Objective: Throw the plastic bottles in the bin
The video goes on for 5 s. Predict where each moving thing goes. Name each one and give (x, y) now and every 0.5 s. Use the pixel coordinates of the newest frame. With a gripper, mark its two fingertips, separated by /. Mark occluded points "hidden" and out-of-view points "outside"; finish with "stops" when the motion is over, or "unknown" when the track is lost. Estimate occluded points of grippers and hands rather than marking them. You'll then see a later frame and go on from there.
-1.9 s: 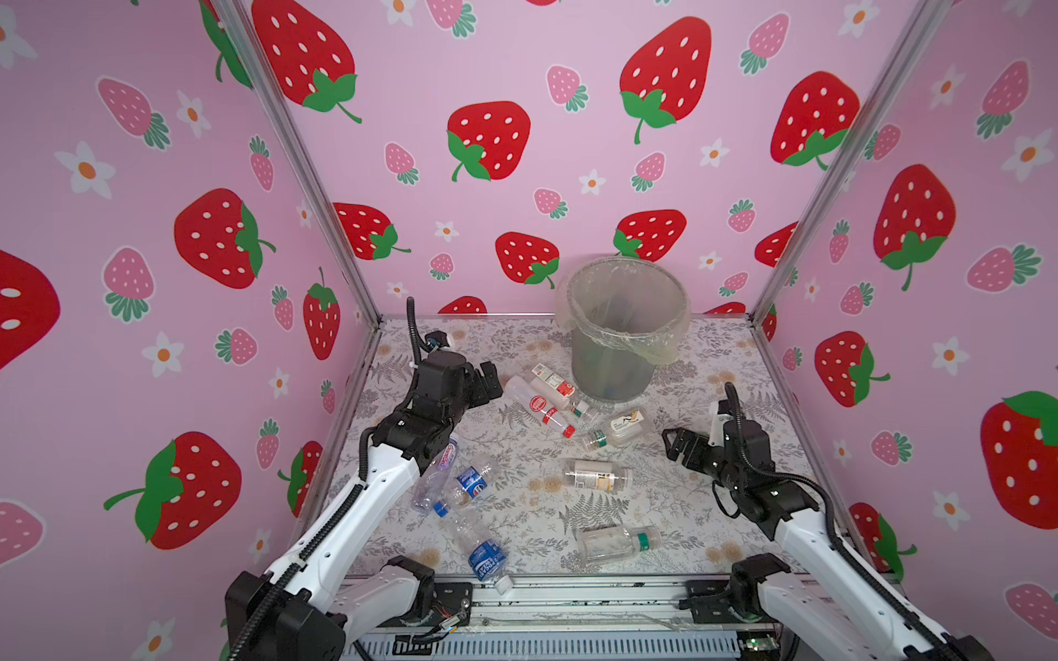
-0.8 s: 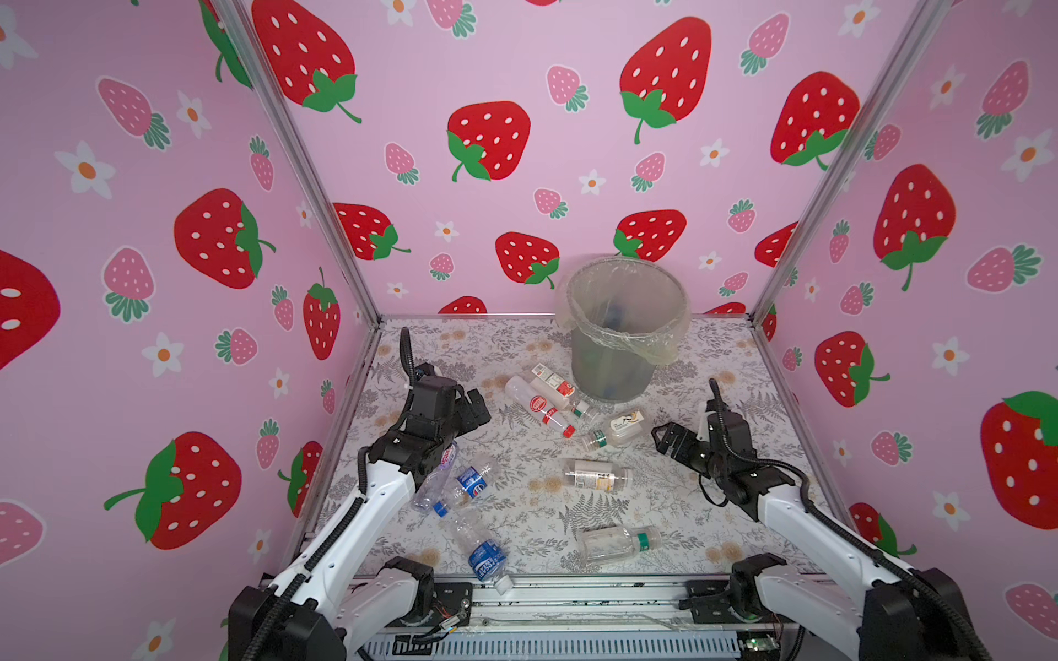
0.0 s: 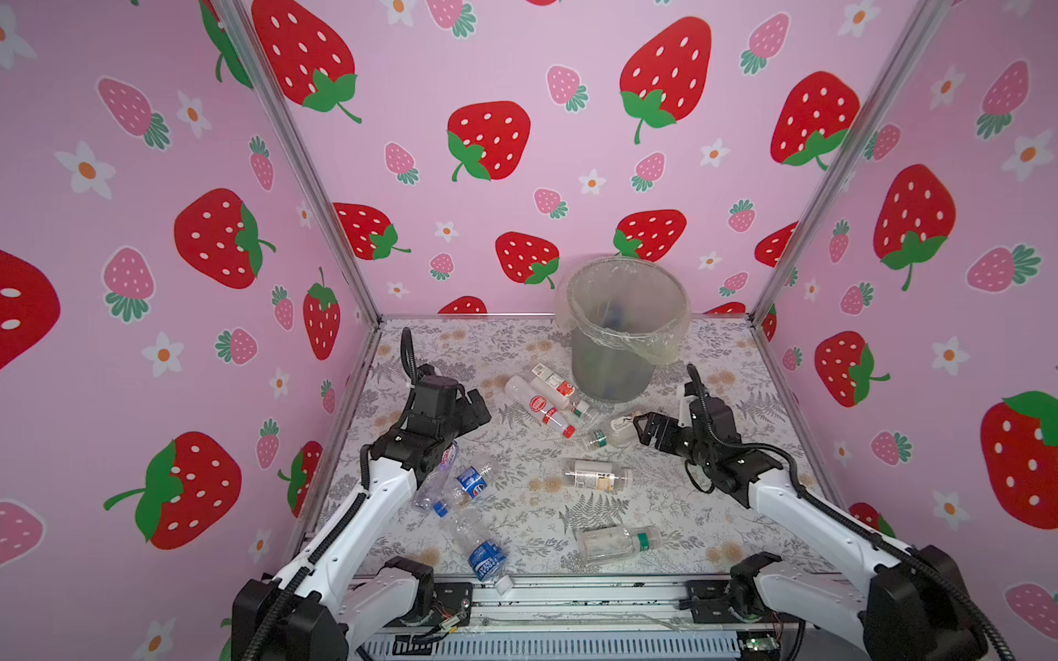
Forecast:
clear bottle with white label and green neck: (617, 430) (617, 430) (617, 430) (622, 439) (628, 449) (654, 440) (697, 410) (703, 367) hidden hidden hidden
clear bottle with yellow and white label: (597, 476) (597, 476) (597, 476) (597, 488) (597, 501) (596, 515) stops
robot's right gripper: (638, 419)/(669, 430) (628, 417)/(660, 430) (623, 420)/(653, 440) (616, 412)/(644, 437) (624, 421)/(643, 438) (649, 406)/(668, 424) (696, 381)/(719, 394) (693, 357)/(718, 364) (658, 249)/(687, 256) (658, 254)/(698, 267) (693, 310)/(732, 325)

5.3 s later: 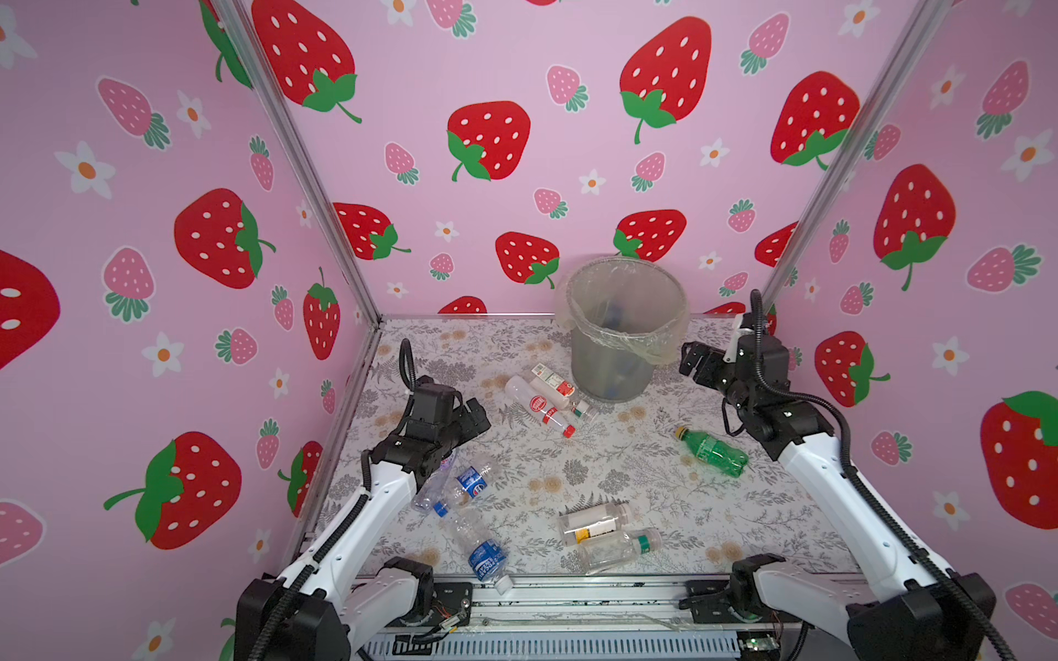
translucent bin with plastic liner: (625, 327) (625, 327) (625, 327) (625, 327) (625, 327) (625, 327) (662, 320) (719, 317) stops
robot's left gripper: (447, 430)/(482, 410) (447, 434)/(482, 414) (448, 432)/(482, 412) (443, 426)/(478, 405) (424, 420)/(456, 395) stops
robot's right gripper: (688, 344)/(726, 360) (703, 375)/(739, 401) (679, 390)/(713, 412) (609, 409)/(646, 414) (541, 382)/(577, 377) (506, 344)/(539, 338) (556, 339)/(589, 339) (608, 322)/(638, 333) (595, 319)/(617, 339) (592, 307)/(605, 332) (600, 298)/(605, 321)

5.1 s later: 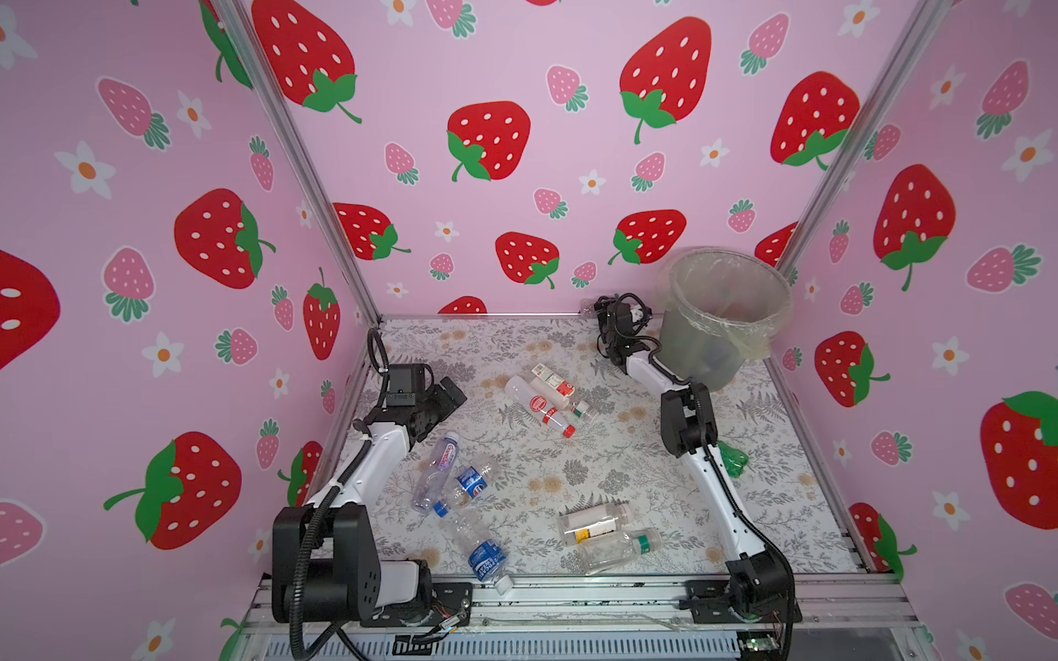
blue-label bottle with white cap: (607, 312) (610, 309) (612, 308) (612, 310) (618, 342) (665, 329) (729, 328) (744, 294) (751, 253) hidden hidden
robot's left gripper: (431, 418)/(459, 392) (431, 418)/(459, 392) (431, 418)/(459, 392) (437, 415)/(466, 389) (442, 415)/(472, 390) (456, 418)/(488, 396) (462, 418)/(495, 397) stops
robot's right gripper: (604, 296)/(607, 319) (615, 299)/(615, 314) (609, 302)/(611, 315) (607, 297)/(612, 309) (605, 357)/(615, 366) (656, 330)/(673, 336) (720, 334)/(743, 342) (733, 300)/(758, 311) (731, 243)/(767, 265) (757, 260)/(793, 285) (796, 293)/(826, 323)

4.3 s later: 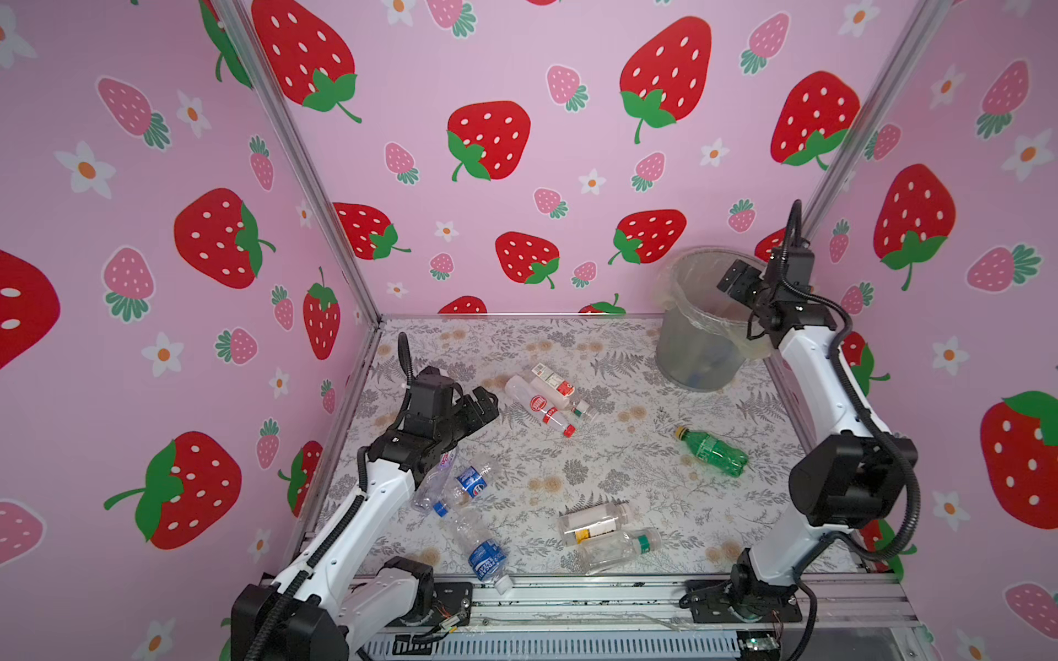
translucent bin with plastic liner: (724, 317) (724, 317) (724, 317) (721, 317) (710, 320) (680, 332) (662, 339) stops
robot's left gripper: (463, 419)/(495, 399) (464, 422)/(496, 402) (464, 423)/(496, 402) (464, 423)/(496, 403) (463, 424)/(495, 404) (463, 425)/(495, 405) (463, 426)/(495, 405) (457, 439)/(491, 418) (473, 455)/(514, 446) (464, 456)/(507, 458) (468, 463)/(509, 468)
robot's right gripper: (733, 270)/(768, 292) (790, 273)/(824, 302) (786, 296)/(810, 322) (779, 297)/(788, 307) (772, 301)/(775, 304) (747, 314)/(749, 317) (704, 316)/(729, 341) (722, 322)/(757, 342) (667, 385)/(704, 389) (643, 404)/(678, 403) (642, 406)/(677, 405)

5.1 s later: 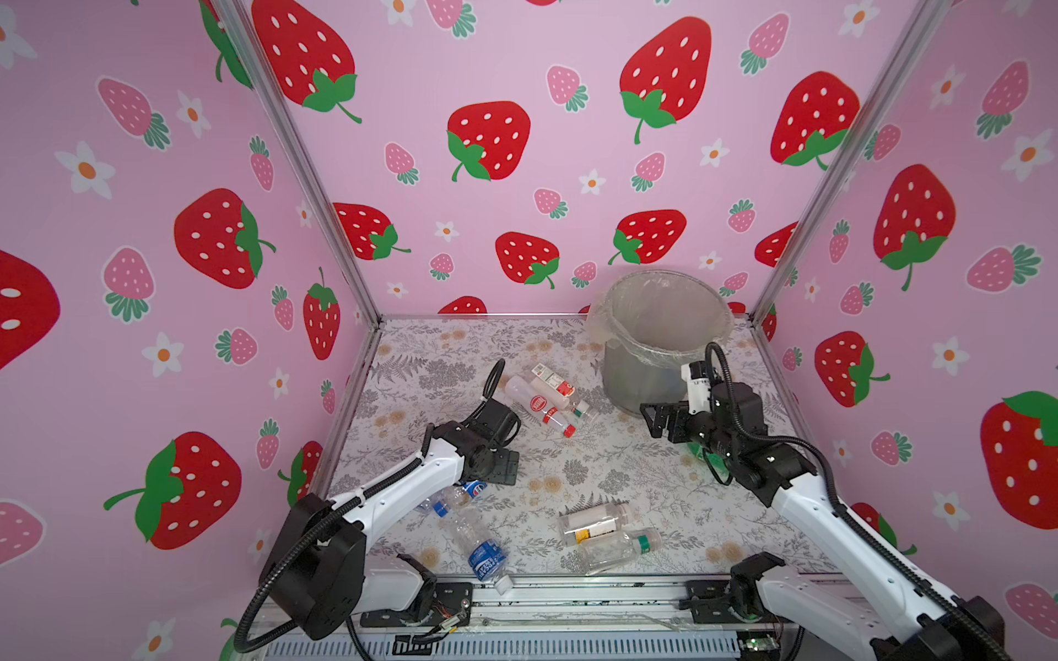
blue-label bottle with blue cap: (466, 486) (467, 489) (470, 492) (475, 484) (488, 458) (516, 424) (548, 369) (584, 326) hidden hidden hidden
robot's left gripper: (467, 465)/(508, 471) (467, 470)/(506, 475) (467, 475)/(501, 480) (475, 461)/(500, 464) (489, 431)/(514, 433) (514, 397)/(539, 398) (540, 333)/(562, 331) (587, 276)/(606, 275) (648, 231)/(680, 233) (594, 246)/(637, 246) (500, 317)/(541, 313)
robot's right gripper: (642, 406)/(676, 406) (641, 406)/(676, 406) (641, 406)/(676, 406) (641, 406)/(676, 406) (643, 407)/(678, 408) (648, 427)/(684, 430) (665, 436)/(704, 445) (673, 438)/(712, 450) (676, 439)/(715, 452) (678, 435)/(717, 452) (683, 438)/(719, 463)

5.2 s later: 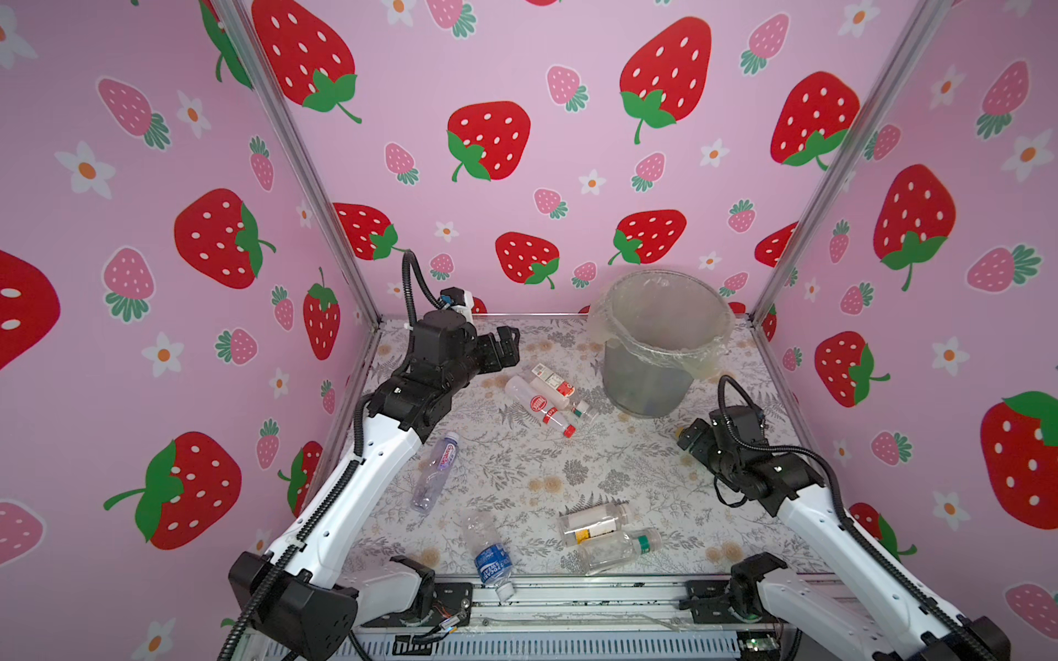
green bottle with yellow cap: (712, 451) (712, 451) (712, 451) (712, 451) (713, 452) (714, 456) (729, 444) (756, 414) (770, 395) (768, 379) (772, 309)
robot's left gripper: (476, 339)/(517, 332) (445, 373)/(485, 362) (426, 391)/(467, 378) (422, 392)/(463, 379) stops
robot's right gripper: (688, 432)/(721, 461) (707, 437)/(730, 478) (712, 437)/(726, 480) (723, 442)/(724, 484) (719, 437)/(717, 475) (718, 451)/(717, 474) (726, 436)/(734, 457) (754, 396)/(771, 413) (753, 381)/(773, 388) (747, 381)/(768, 386) (739, 277)/(758, 282)

